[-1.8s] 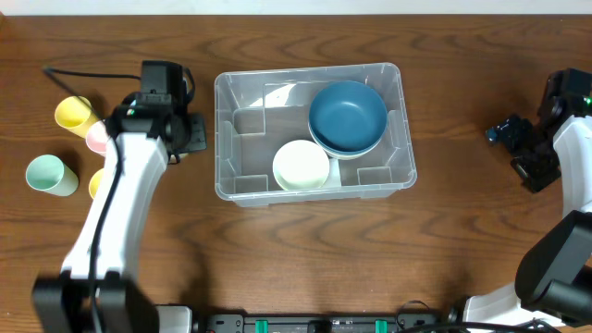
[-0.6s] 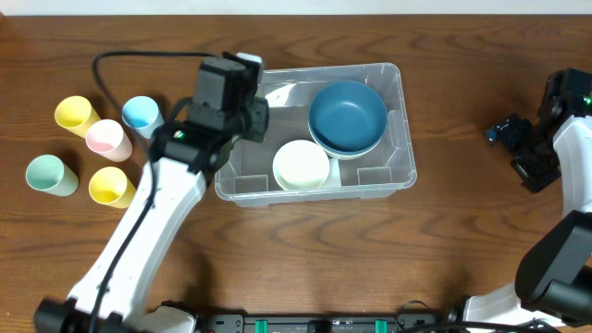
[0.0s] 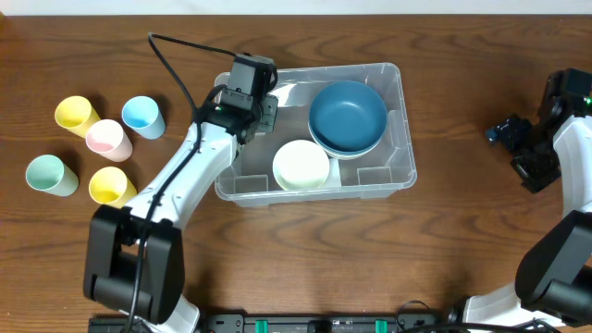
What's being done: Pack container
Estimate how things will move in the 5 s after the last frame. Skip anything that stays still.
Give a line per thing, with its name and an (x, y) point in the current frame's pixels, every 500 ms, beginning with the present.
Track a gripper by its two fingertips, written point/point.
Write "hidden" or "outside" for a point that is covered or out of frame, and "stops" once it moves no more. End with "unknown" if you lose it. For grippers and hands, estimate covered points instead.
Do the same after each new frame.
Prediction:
yellow cup: (112, 188) (112, 188) (112, 188) hidden hidden (112, 188) (113, 189) (121, 193) (134, 152) (198, 92) (249, 91)
robot's left gripper: (255, 102)/(256, 102) (247, 101)/(263, 105) (245, 101)/(264, 106) (184, 90)/(209, 92) (119, 164)/(142, 156) (104, 187)/(125, 175) (129, 183)/(133, 180) (135, 184)/(135, 183) (131, 136)/(132, 136) (214, 93)/(215, 93) (255, 94)/(256, 94)

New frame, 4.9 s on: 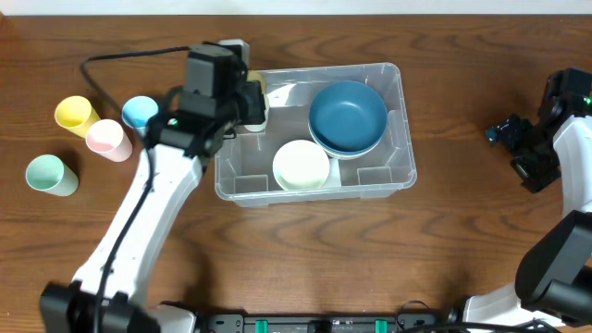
yellow cup: (249, 91) hidden hidden hidden (251, 105) stops
robot's left gripper: (254, 91)/(255, 91) (253, 92)/(254, 92) (252, 95)/(253, 95) (248, 95)/(257, 95) (209, 90)/(227, 89) (72, 86)/(95, 74) (111, 124)/(130, 116) (129, 114)/(149, 111) (147, 108)/(167, 109) (152, 109)/(171, 110) (154, 119)/(159, 119)

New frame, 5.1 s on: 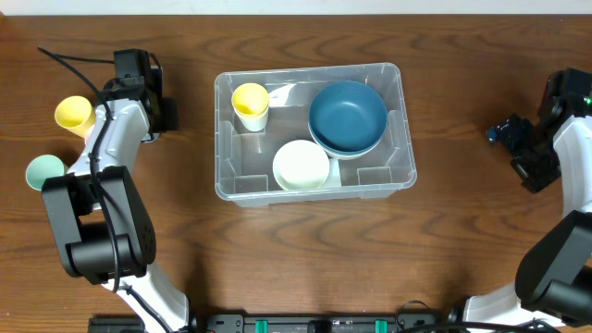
light blue cup: (142, 121) hidden hidden hidden hidden hidden hidden hidden (250, 100) stops
robot's left gripper: (156, 119)/(157, 119) (169, 101)/(170, 101) (207, 56)/(208, 56) (259, 84)/(260, 84) (256, 91)/(257, 91) (259, 92)/(260, 93) (250, 89)/(267, 95) (146, 79)/(175, 77) (92, 125)/(120, 111) (117, 142)/(135, 134) (134, 144)/(134, 143)

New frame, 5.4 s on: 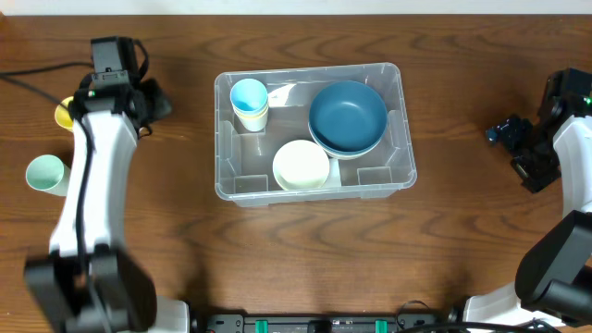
pink cup: hidden hidden (271, 79) (286, 98) hidden hidden hidden (292, 116) stops
robot's left gripper: (145, 107)/(146, 107) (250, 55)/(251, 55) (294, 77)/(295, 78) (306, 101)/(307, 102) (304, 119)/(305, 119) (298, 117)/(307, 122) (289, 104)/(300, 109) (181, 45)/(203, 46) (62, 89)/(92, 75) (53, 101)/(76, 88) (82, 116)/(97, 108)

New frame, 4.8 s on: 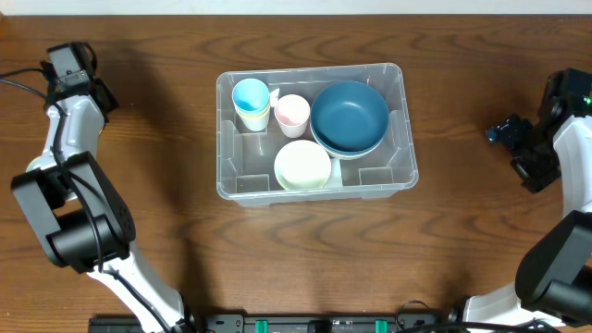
yellow cup: hidden (82, 121) (98, 92) (113, 63) hidden (283, 95) hidden hidden (291, 112) stops
robot's left gripper: (72, 113)/(92, 101) (94, 121)/(100, 118) (110, 107)/(111, 106) (175, 45)/(176, 44) (284, 88)/(285, 88) (303, 108)/(304, 108) (288, 106)/(317, 120) (239, 77)/(277, 86) (69, 125)/(110, 101) (41, 184)/(67, 151) (56, 177)/(78, 152)

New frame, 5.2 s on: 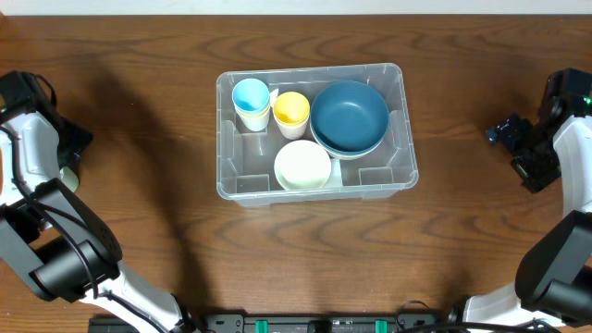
mint green cup: (52, 176) (53, 174) (58, 171) (93, 158) (164, 74) (219, 75) (275, 76) hidden hidden hidden hidden
robot's left gripper: (54, 171)/(77, 147) (58, 168)/(76, 150) (75, 166)/(76, 165) (109, 143)/(109, 143) (169, 66)/(170, 66) (268, 58)/(269, 58) (284, 78)/(285, 78) (307, 100)/(308, 101) (298, 104)/(299, 104) (292, 105)/(300, 108) (265, 94)/(291, 101)

